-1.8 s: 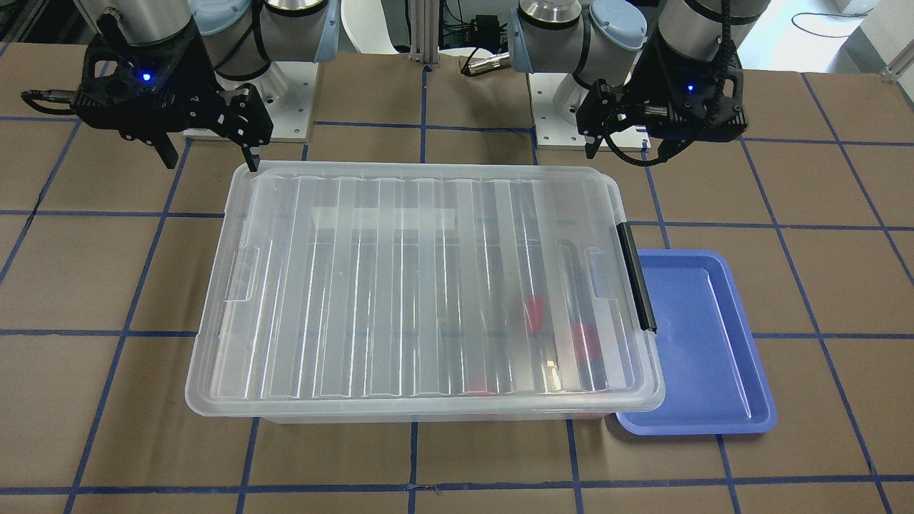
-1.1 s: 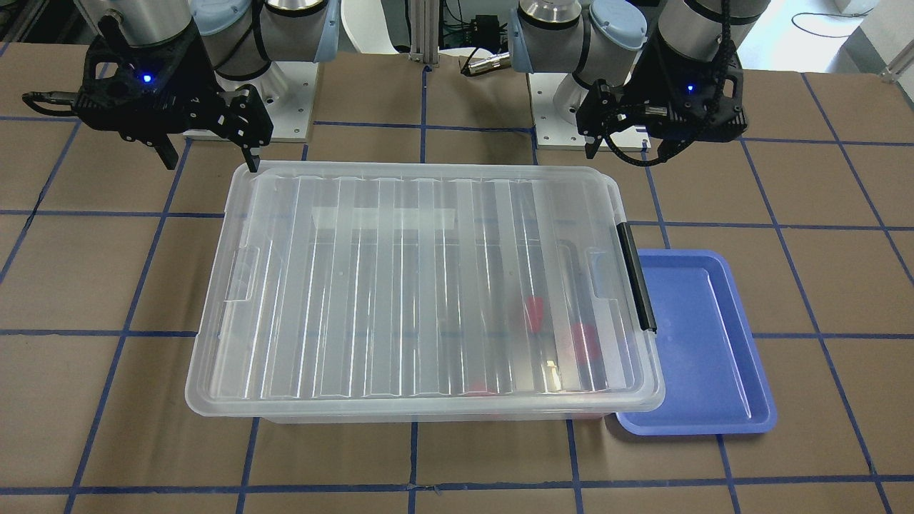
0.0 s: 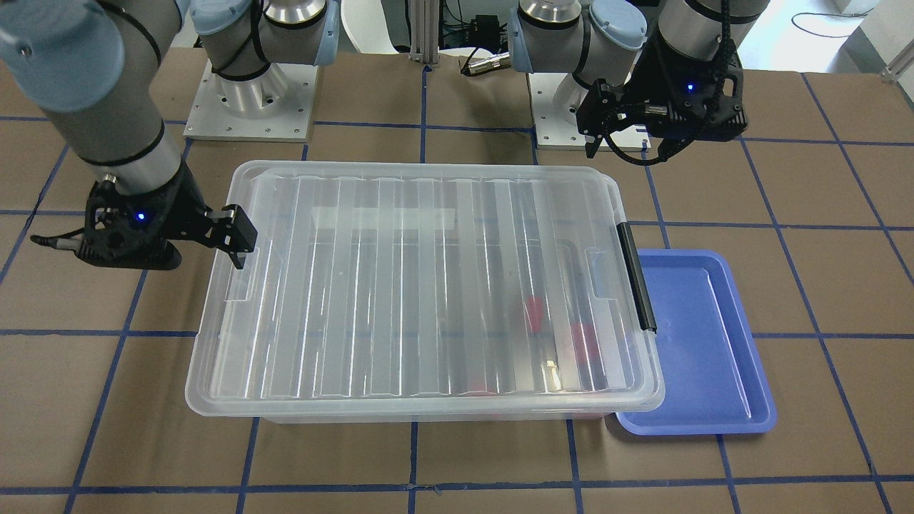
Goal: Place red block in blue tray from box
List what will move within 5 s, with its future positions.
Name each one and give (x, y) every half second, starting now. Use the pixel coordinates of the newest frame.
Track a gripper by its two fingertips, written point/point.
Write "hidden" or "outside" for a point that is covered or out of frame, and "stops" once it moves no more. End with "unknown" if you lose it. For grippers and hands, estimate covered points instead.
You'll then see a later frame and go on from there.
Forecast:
clear plastic box lid: (424, 284) (420, 284) (416, 284) (392, 284) (363, 283) (334, 282) (307, 281) (284, 280) (278, 279) (273, 278) (267, 278)
robot's left gripper: (657, 158)/(591, 155) (656, 158)/(591, 155) (656, 159)/(591, 155) (656, 159)/(591, 155) (656, 158)/(591, 155) (657, 158)/(591, 155) (657, 158)/(591, 155) (657, 158)/(591, 155) (661, 166)/(594, 162) (670, 183)/(603, 175) (640, 222)/(581, 220)
robot's right gripper: (244, 275)/(177, 273) (236, 288)/(171, 288) (221, 291)/(156, 290) (190, 292)/(124, 292) (156, 293)/(90, 293) (127, 291)/(59, 290) (102, 288)/(34, 288) (79, 285)/(11, 284) (70, 283)/(3, 281) (63, 282)/outside (54, 280)/outside

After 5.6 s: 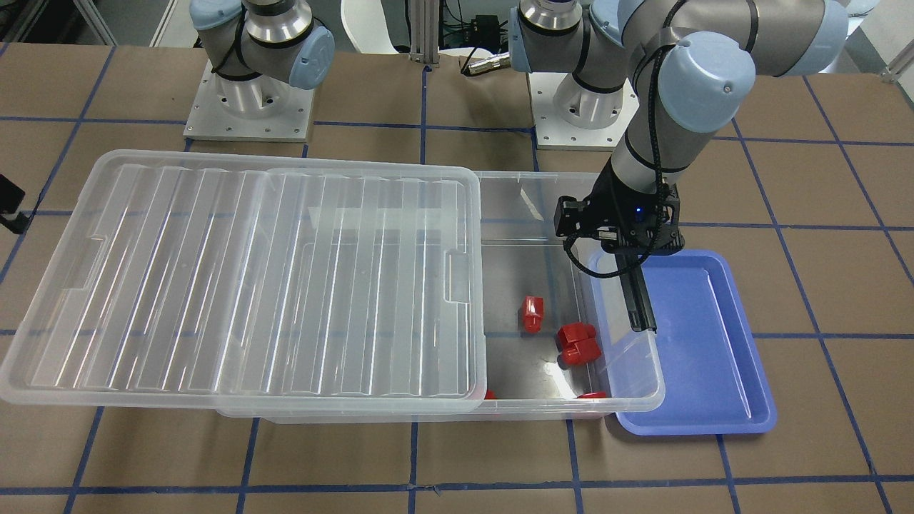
small red block: (533, 314) (533, 314) (533, 314) (533, 314) (533, 314) (533, 314) (536, 316) (540, 318) (563, 317) (633, 306) (702, 295)
robot's left gripper: (610, 247)/(567, 245) (594, 266)/(555, 265) (575, 290)/(538, 288) (556, 299)/(519, 296) (550, 304)/(515, 302) (546, 308)/(512, 306) (542, 304)/(511, 302) (539, 309)/(521, 308) (552, 307)/(532, 306) (602, 280)/(580, 280) (728, 280)/(706, 279)
robot's right gripper: (22, 231)/outside (24, 151)/outside (97, 151)/(16, 144) (215, 170)/(138, 161) (232, 181)/(155, 176) (233, 184)/(156, 179) (234, 184)/(157, 179) (231, 192)/(153, 187) stops

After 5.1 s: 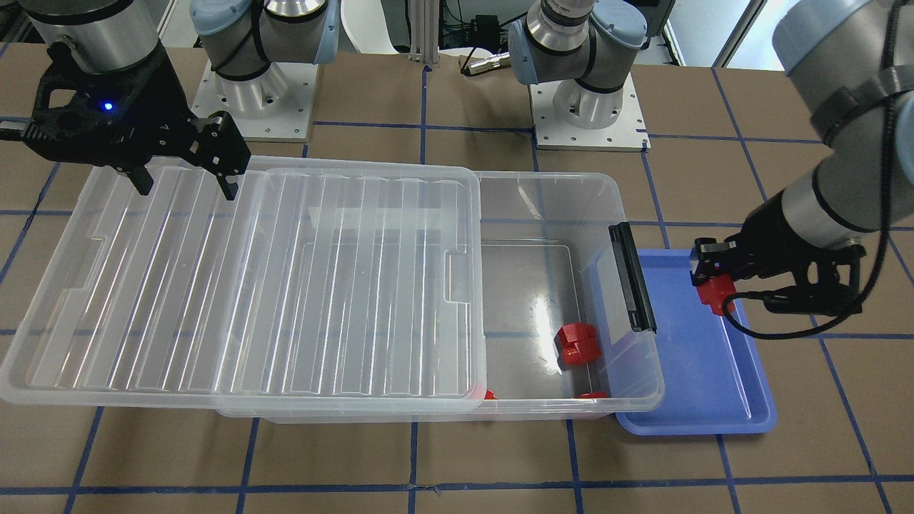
clear plastic box lid: (260, 277) (260, 277) (260, 277) (260, 277) (260, 277) (260, 277) (261, 277) (291, 281) (331, 282) (374, 283) (403, 284)
small red block: (714, 293) (703, 311) (692, 328) (685, 338) (680, 339) stops
robot's left gripper: (739, 282)/(718, 280) (726, 306)/(707, 304) (697, 321)/(680, 319) (685, 328)/(669, 326) (689, 330)/(663, 327) (726, 328)/(678, 322) (765, 301)/(709, 295) (785, 248)/(721, 242) (754, 205)/(687, 200) (738, 183)/(670, 177) (737, 173)/(669, 168)
robot's right gripper: (228, 195)/(150, 190) (159, 198)/(76, 197) (29, 190)/outside outside (17, 232)/outside (40, 242)/outside (60, 248)/outside (85, 255)/(23, 257) (125, 262)/(64, 263) (173, 267)/(110, 270) (200, 271)/(137, 274)

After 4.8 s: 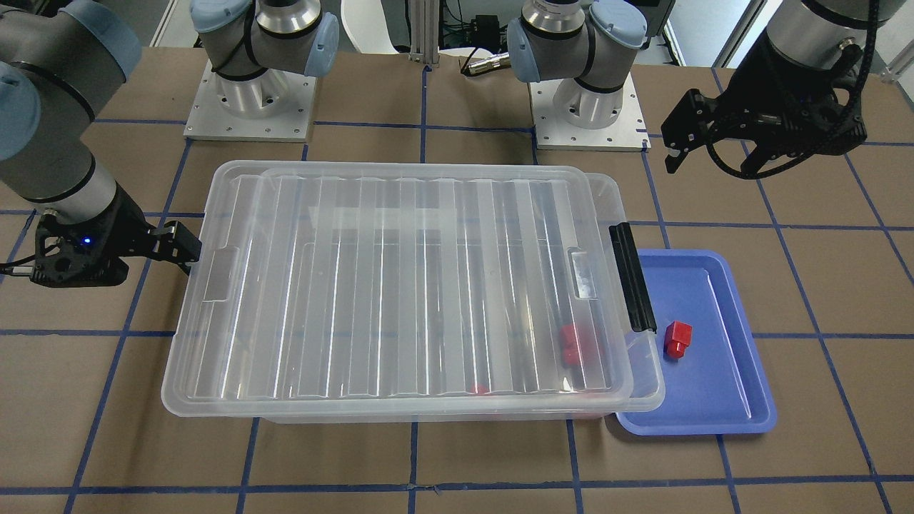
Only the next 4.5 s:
clear plastic box lid: (400, 284) (409, 284) (417, 284) stops
robot's left gripper: (739, 176)/(670, 170) (730, 174)/(662, 167) (719, 164)/(653, 157) (669, 149)/(602, 145) (656, 140)/(589, 138) (655, 137)/(587, 135) (657, 147)/(590, 143) stops
robot's right gripper: (191, 270)/(128, 273) (209, 271)/(146, 275) (195, 275)/(128, 279) (165, 218)/(88, 221) (192, 168)/(115, 169) (249, 157)/(172, 159) stops

